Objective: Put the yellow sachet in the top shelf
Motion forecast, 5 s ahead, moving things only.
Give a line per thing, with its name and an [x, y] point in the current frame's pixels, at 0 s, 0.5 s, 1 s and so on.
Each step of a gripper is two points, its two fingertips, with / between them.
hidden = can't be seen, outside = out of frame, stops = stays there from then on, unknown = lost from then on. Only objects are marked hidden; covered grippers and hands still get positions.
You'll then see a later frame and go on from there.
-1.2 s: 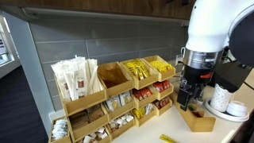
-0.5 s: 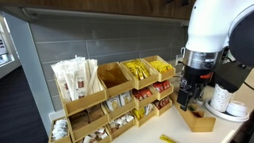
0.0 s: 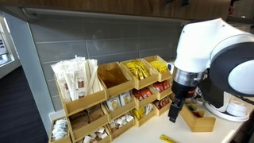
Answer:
yellow sachet: [169, 140] [169, 140] [169, 140] [169, 140] [169, 140] [170, 141] [171, 141] [171, 138] [168, 127] [166, 116] [160, 100]
gripper: [180, 106]/[173, 120] [170, 119]/[167, 134] [169, 119]/[166, 134] [166, 122]/[164, 136] [166, 131]/outside [164, 137]/outside [162, 138]/[161, 140] [161, 134]/[161, 134] [158, 117]/[158, 117] [156, 111]/[156, 111] [149, 91]/[149, 92]

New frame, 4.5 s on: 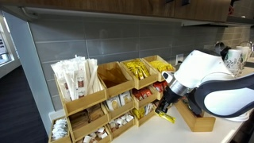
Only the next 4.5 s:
yellow sachet: [166, 117] [161, 101] [155, 86] [150, 73] [147, 70] [145, 69] [144, 71] stops
gripper: [157, 112]/[157, 112] [149, 92]/[149, 93] [146, 78]/[146, 78] [147, 63]/[147, 63] [146, 58]/[146, 58] [141, 61]/[141, 61] [141, 61]/[139, 63] [147, 59]/[140, 65] [152, 59]/[144, 66] [160, 60]/[153, 67]

